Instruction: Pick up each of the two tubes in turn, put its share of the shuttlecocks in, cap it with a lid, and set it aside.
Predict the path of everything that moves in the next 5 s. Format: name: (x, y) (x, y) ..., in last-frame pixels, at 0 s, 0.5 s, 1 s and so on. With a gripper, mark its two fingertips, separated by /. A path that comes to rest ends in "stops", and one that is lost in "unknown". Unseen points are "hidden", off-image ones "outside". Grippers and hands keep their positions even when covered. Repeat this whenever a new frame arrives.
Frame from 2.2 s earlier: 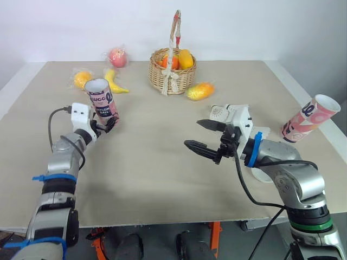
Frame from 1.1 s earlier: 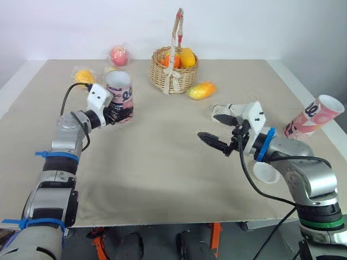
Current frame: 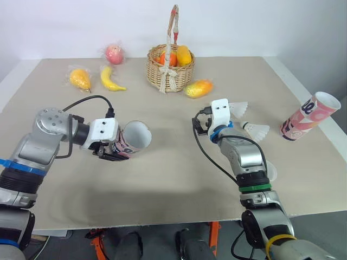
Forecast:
pink shuttlecock tube with dark label: (131, 140) (132, 141) (133, 142) (134, 143) (134, 143) (135, 144) (136, 146) (135, 147) stops
white shuttlecock: (216, 112) (216, 112) (211, 109) (193, 111) (163, 125) (149, 133) (139, 141) (138, 143) stops
white shuttlecock: (255, 131) (255, 131) (255, 131) (255, 131) hidden hidden hidden (254, 129) (252, 129) (252, 128) (233, 121)
left gripper: (129, 158)/(126, 142) (130, 159)/(127, 143) (131, 161)/(128, 144) (132, 161)/(129, 145) (133, 162)/(130, 145) (135, 163)/(131, 147) (136, 165)/(132, 149) (135, 167)/(131, 151) stops
right gripper: (194, 119)/(213, 115) (200, 118)/(215, 115) (206, 112)/(213, 110) (195, 116)/(198, 113) (168, 133)/(171, 126) (159, 146)/(162, 120) (181, 132)/(183, 106) (220, 114)/(236, 95) (244, 137)/(261, 126) (239, 134)/(257, 126) (228, 128)/(232, 125)

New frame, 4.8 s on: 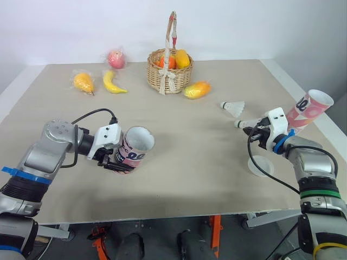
white shuttlecock: (250, 125) (209, 116) (171, 127) (154, 128) (143, 137) (139, 142) (139, 142) (139, 143) (138, 143) (138, 143) hidden
white shuttlecock: (233, 108) (233, 108) (233, 108) hidden hidden hidden (234, 108) (230, 108) (203, 111) (167, 118) (145, 136)
right gripper: (243, 129)/(247, 127) (207, 125)/(210, 122) (173, 137)/(177, 132) (156, 140)/(160, 130) (167, 130)/(171, 112) (210, 115)/(223, 103) (228, 113)/(238, 105) (224, 111)/(230, 108) (206, 118)/(210, 115) (175, 126)/(178, 122) (150, 146)/(149, 135)

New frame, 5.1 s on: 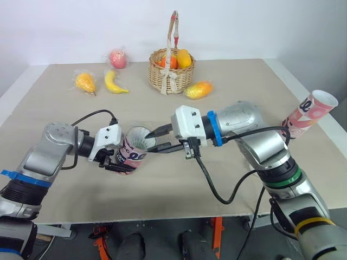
pink shuttlecock tube with dark label: (134, 149) (136, 149) (137, 150) (137, 149) (146, 143) (166, 136) (183, 144) (187, 149) (184, 151) stops
white shuttlecock: (142, 140) (141, 141) hidden hidden (155, 130) (168, 124) (185, 133) (189, 138) (185, 140) (184, 141) hidden
translucent white round lid: (262, 166) (262, 167) hidden hidden (269, 170) (269, 169) (265, 166) (264, 166) (250, 152) (219, 132) (193, 134)
left gripper: (136, 169)/(131, 153) (137, 168)/(132, 152) (140, 167)/(135, 151) (140, 166)/(135, 150) (149, 162)/(146, 146) (174, 158)/(169, 143) (191, 164)/(185, 150) (194, 167)/(188, 153) (191, 169)/(186, 155) stops
right gripper: (146, 151)/(145, 138) (153, 133)/(153, 126) (142, 143)/(141, 138) (136, 145)/(135, 142) (170, 122)/(170, 119) (232, 140)/(233, 127) (256, 160)/(259, 146) (261, 163)/(264, 154) (246, 145)/(248, 141) (212, 122)/(213, 118) (185, 124)/(184, 120)

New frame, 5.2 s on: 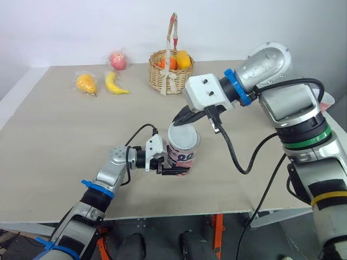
pink shuttlecock tube with dark label: (183, 152) (184, 152) (182, 151) (181, 149) (180, 149) (179, 149) (178, 149) stops
translucent white round lid: (183, 135) (187, 139) (185, 138) (183, 136) (182, 136) (181, 137) (180, 136) (179, 135) (178, 135) (186, 114) (207, 111)
left gripper: (190, 170)/(184, 155) (190, 170)/(185, 155) (189, 169)/(184, 155) (188, 168)/(183, 154) (187, 168)/(182, 154) (186, 168)/(181, 153) (185, 167)/(180, 153) (184, 167)/(179, 153) stops
right gripper: (173, 125)/(172, 121) (178, 130)/(177, 126) (180, 128)/(179, 123) (182, 126)/(180, 120) (181, 130)/(179, 125) (178, 139)/(176, 135) (175, 140)/(174, 137) (178, 132)/(175, 122) (177, 128)/(174, 114) (180, 103)/(180, 98) (203, 99)/(204, 94)

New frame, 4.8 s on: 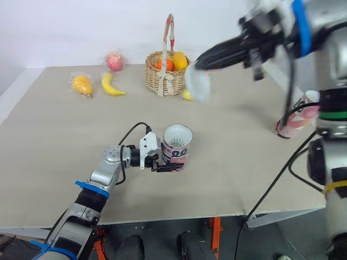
translucent white round lid: (198, 82) (222, 156) (214, 160) (215, 160) (214, 161) (218, 161) (214, 137) (178, 124) (175, 131) (173, 134) (175, 136)
right gripper: (195, 67)/(196, 61) (216, 147)/(215, 144) (222, 154)/(219, 140) (216, 157)/(218, 145) (215, 162)/(218, 152) (216, 153)/(218, 150) (208, 126)/(209, 123) (172, 113)/(171, 110) (168, 122)/(166, 119) (165, 127)/(163, 124) (167, 128)/(165, 125)

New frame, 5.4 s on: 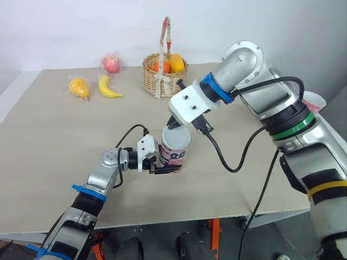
right gripper: (169, 129)/(167, 125) (167, 128)/(166, 125) (166, 128)/(164, 124) (167, 126)/(165, 123) (170, 127)/(168, 123) (172, 129)/(170, 125) (171, 131)/(169, 127) (178, 138)/(163, 120) (184, 119)/(179, 100) (176, 129)/(173, 118) (169, 139)/(167, 136)

